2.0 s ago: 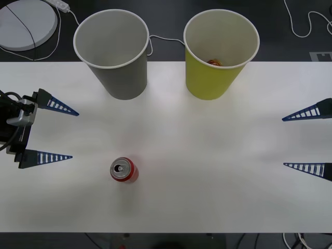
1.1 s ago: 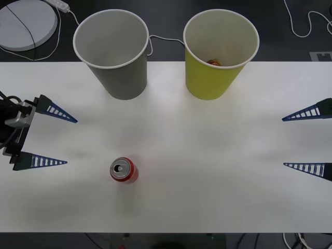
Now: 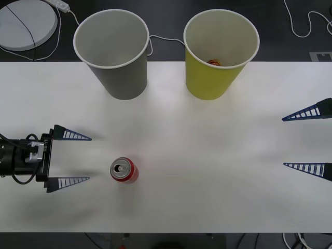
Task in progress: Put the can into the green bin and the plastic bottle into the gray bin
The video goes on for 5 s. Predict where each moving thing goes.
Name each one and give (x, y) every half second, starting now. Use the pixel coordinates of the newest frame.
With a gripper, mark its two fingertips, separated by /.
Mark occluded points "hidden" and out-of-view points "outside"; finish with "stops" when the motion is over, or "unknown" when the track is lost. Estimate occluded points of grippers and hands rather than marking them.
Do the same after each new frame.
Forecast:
red soda can: (124, 170) (124, 170) (124, 170) (124, 170) (124, 170) (127, 167) (125, 162) (112, 153) (97, 142) (87, 127) (100, 116)
robot's left gripper: (88, 177)/(91, 141) (97, 185)/(100, 150) (111, 188)/(112, 154) (124, 186)/(123, 152) (137, 186)/(134, 152) (139, 176)/(137, 162) (136, 168)/(135, 160) (122, 160)/(122, 152) (108, 148)/(107, 141) (94, 134)/(92, 127) (109, 123)/(106, 114)

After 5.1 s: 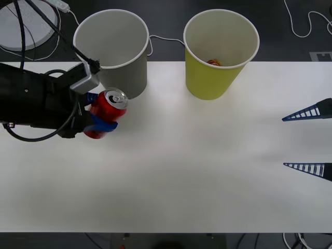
red soda can: (106, 113) (121, 95) (145, 65) (174, 34) (203, 13) (224, 4) (233, 2) (225, 44) (219, 68) stops
robot's left gripper: (115, 120)/(113, 111) (127, 105)/(125, 97) (153, 76)/(151, 67) (180, 47)/(176, 39) (211, 18)/(206, 11) (233, 8)/(227, 1) (243, 4)/outside (260, 11)/outside (231, 21)/outside (178, 43)/(165, 10) (130, 68)/(122, 30)

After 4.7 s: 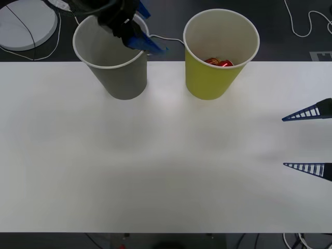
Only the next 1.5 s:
robot's left gripper: (161, 51)/(149, 17) (117, 79)/(111, 41) (84, 111)/(84, 71) (68, 138)/(72, 97)

